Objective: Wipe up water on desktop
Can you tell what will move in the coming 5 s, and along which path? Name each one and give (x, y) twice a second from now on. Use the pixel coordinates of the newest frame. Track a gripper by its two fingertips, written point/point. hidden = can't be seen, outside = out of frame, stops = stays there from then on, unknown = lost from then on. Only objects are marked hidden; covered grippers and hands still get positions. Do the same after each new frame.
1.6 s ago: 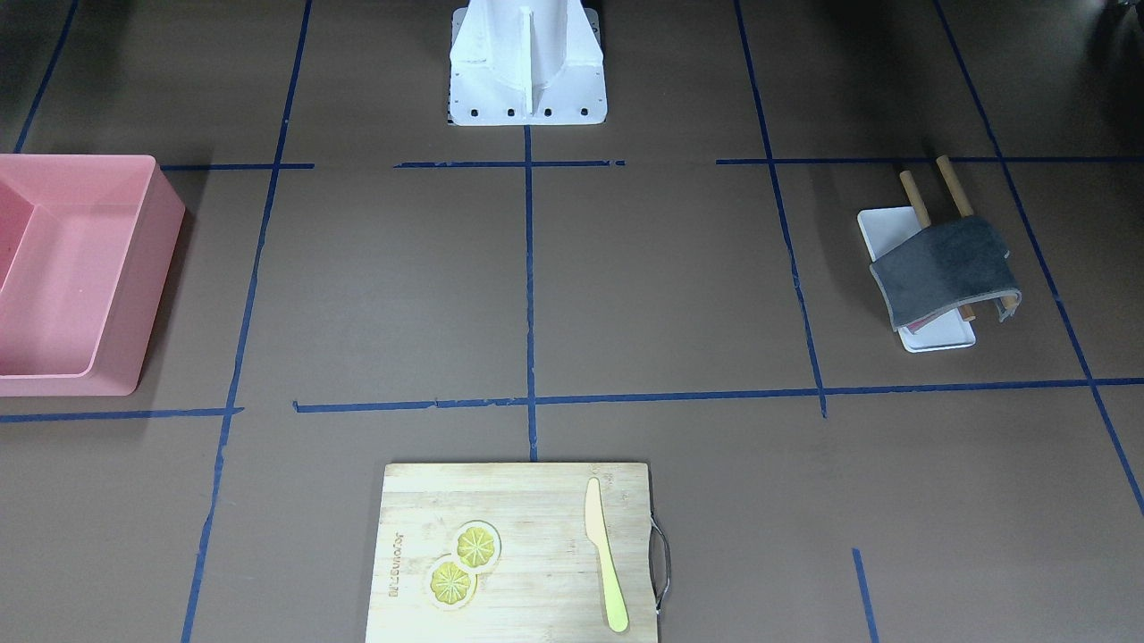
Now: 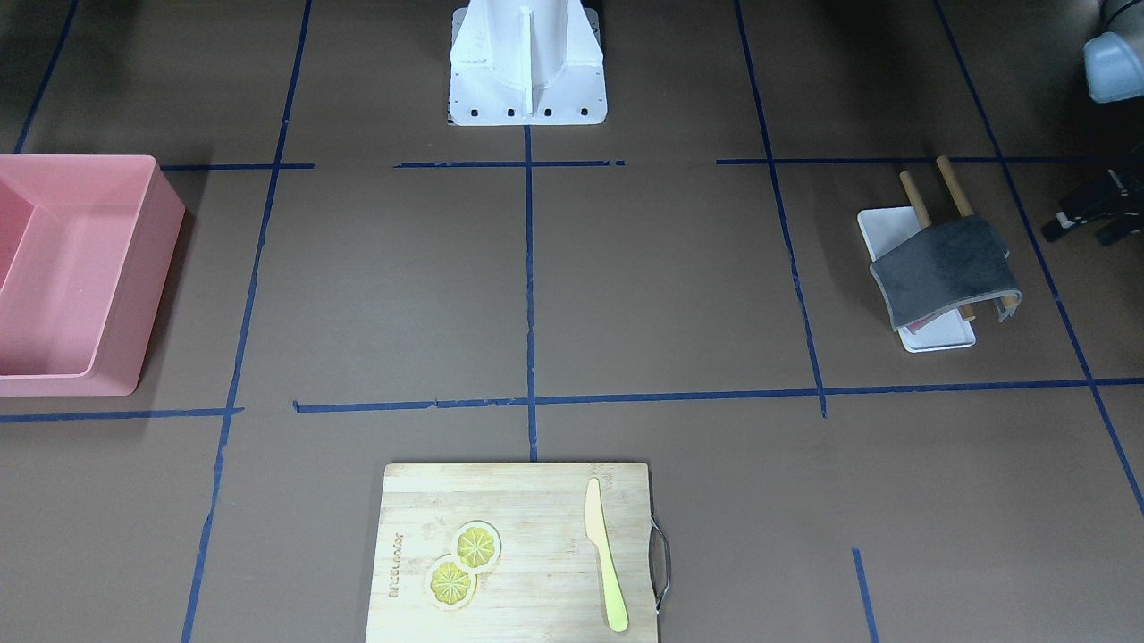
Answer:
grey cloth: (946, 271) (946, 271) (946, 271) (946, 271) (947, 270) (948, 269) (957, 264) (968, 256) (965, 251) (936, 248) (906, 246)
robot's left gripper: (1065, 241)/(1018, 237) (1016, 240)/(974, 235) (1008, 243)/(973, 240) (1004, 247)/(975, 245) (994, 248)/(980, 247) (988, 245)/(985, 245) (986, 242)/(984, 242) (1009, 229)/(1008, 228) (1027, 223)/(1026, 222) (1033, 198)/(1032, 199) (950, 207)/(948, 208)

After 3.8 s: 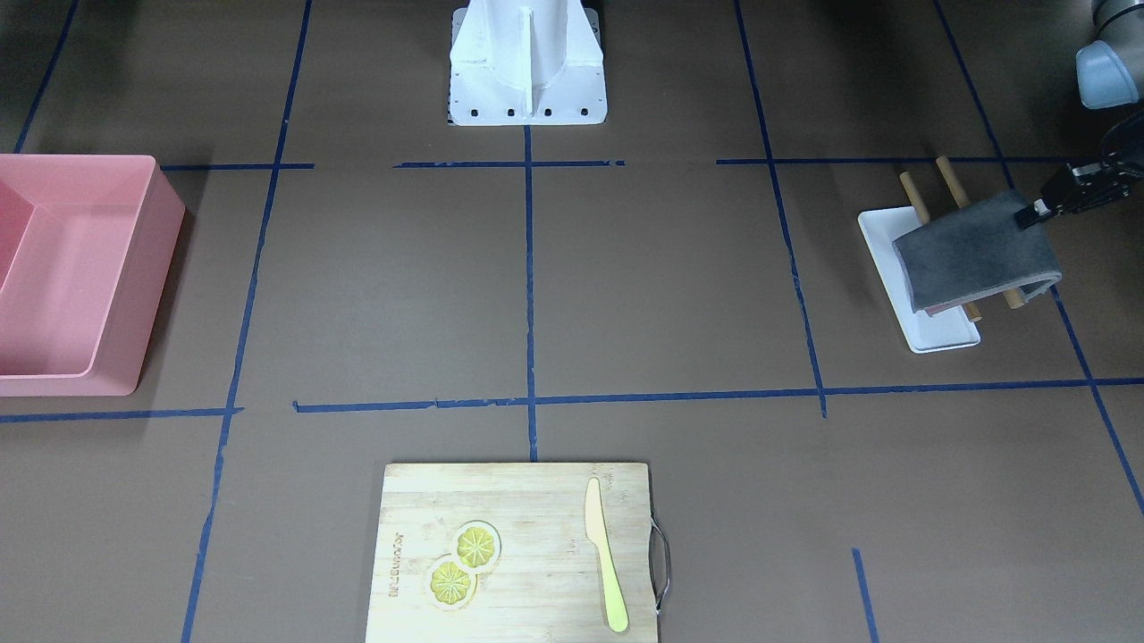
grey cloth: (976, 252) (946, 249) (917, 247) (879, 247) (801, 260) (724, 272) (642, 259) (560, 242) (528, 226) (519, 222) (509, 217)
robot's left gripper: (1020, 225)/(1019, 225) (1038, 210)/(1036, 210) (996, 201)/(995, 202) (877, 215)/(876, 216) (787, 214)/(786, 215) (746, 246)/(745, 247) (671, 232)/(670, 233) (577, 220)/(575, 221) (524, 200)/(522, 201) (513, 196)/(512, 197) (513, 196)/(512, 197)
robot's right gripper: outside outside outside outside (274, 274)/(190, 322) (432, 226)/(361, 275) (474, 208)/(409, 255) (491, 195)/(430, 240) (501, 186)/(443, 230) (510, 181)/(454, 224) (507, 190)/(465, 223)

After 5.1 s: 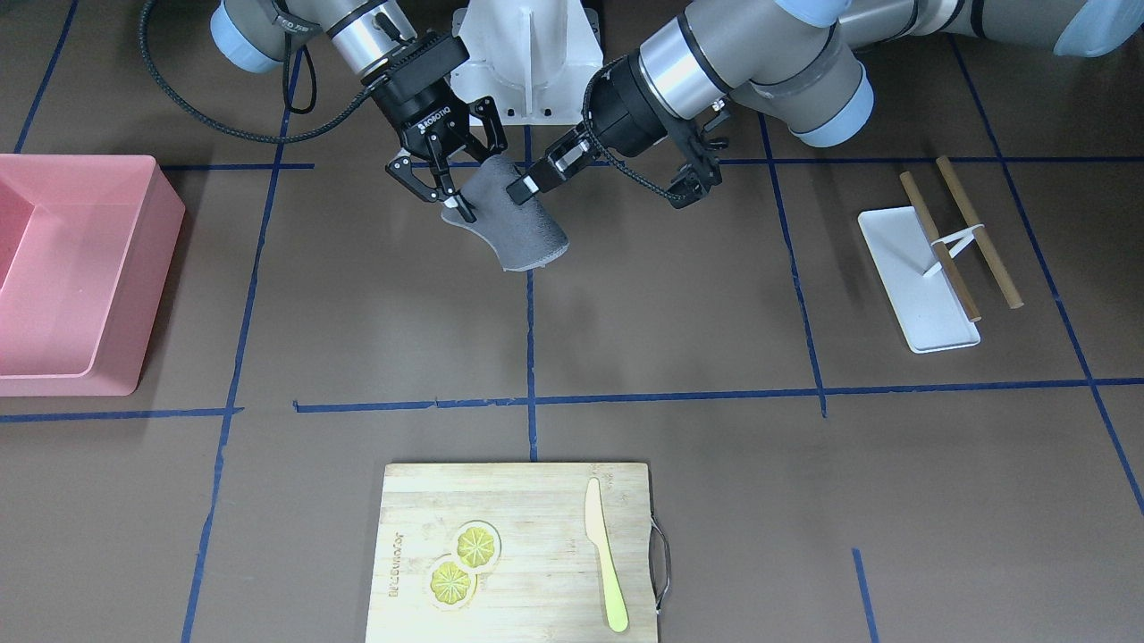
grey cloth: (508, 216) (508, 220) (508, 223) (508, 226) (496, 225) (473, 221) (406, 208) (354, 204) (317, 210) (300, 202) (292, 196)
robot's left gripper: (513, 195)/(512, 197) (513, 195)/(512, 196) (513, 194)/(511, 196) (527, 177)/(499, 198) (537, 174)/(504, 199) (598, 181)/(566, 212) (762, 193)/(740, 226) (922, 201)/(917, 226) (1116, 256)/(1111, 263) outside outside
robot's right gripper: (505, 195)/(470, 221) (490, 209)/(489, 210) (491, 208)/(489, 209) (491, 207)/(489, 209) (488, 207)/(486, 208) (467, 195)/(465, 196) (389, 171)/(387, 172) (329, 167)/(327, 168) (292, 173)/(290, 174) (273, 176)/(271, 176) (267, 155)/(265, 155)

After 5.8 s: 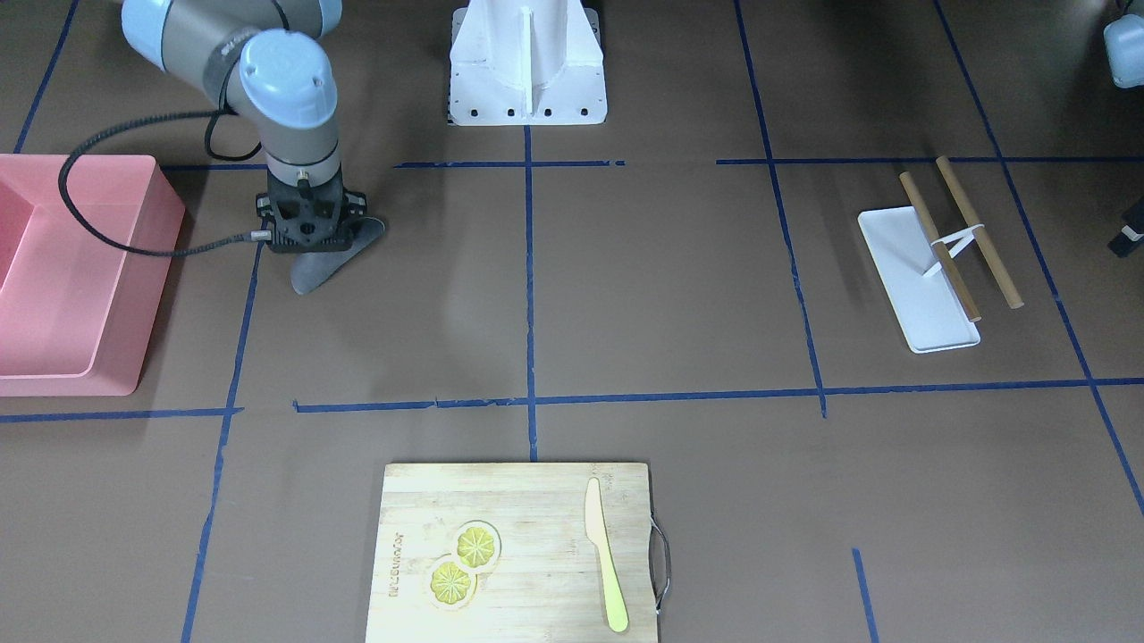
grey cloth: (329, 252) (322, 300) (316, 333) (322, 322) (364, 271) (405, 221) (374, 260) (327, 309) (252, 351) (212, 276) (172, 200)
robot's left gripper: outside/(1118, 254) outside/(1118, 249) outside/(1118, 248) outside/(1109, 238) outside/(1116, 227) stops
robot's right gripper: (315, 237)/(313, 237) (310, 317)/(308, 317) (277, 350)/(275, 350) (321, 327)/(319, 327) (374, 277)/(373, 277) (419, 214)/(417, 214) (382, 246)/(380, 246) (294, 321)/(292, 321) (237, 339)/(235, 339) (197, 230)/(195, 230) (119, 140)/(117, 140)

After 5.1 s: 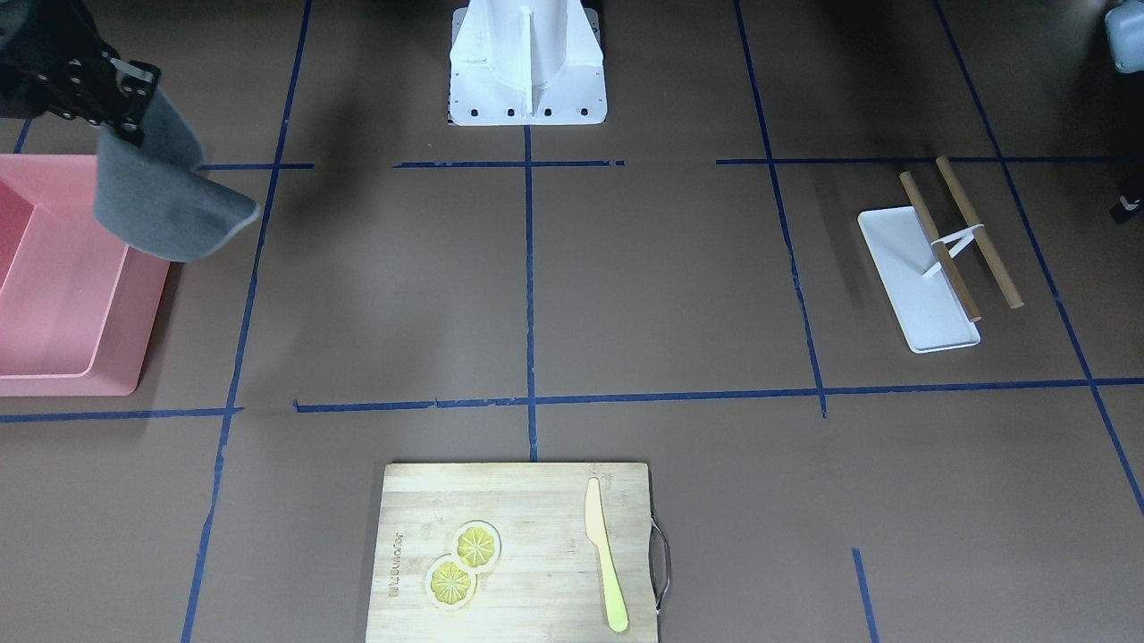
grey cloth: (164, 186) (32, 200) (25, 242) (45, 279) (64, 295) stops
robot's left gripper: outside/(1119, 220) outside/(1119, 219) outside/(1119, 220) outside/(1119, 219) outside/(1120, 216) outside outside stops
robot's right gripper: (91, 136)/(88, 136) outside outside outside outside outside outside outside outside outside outside

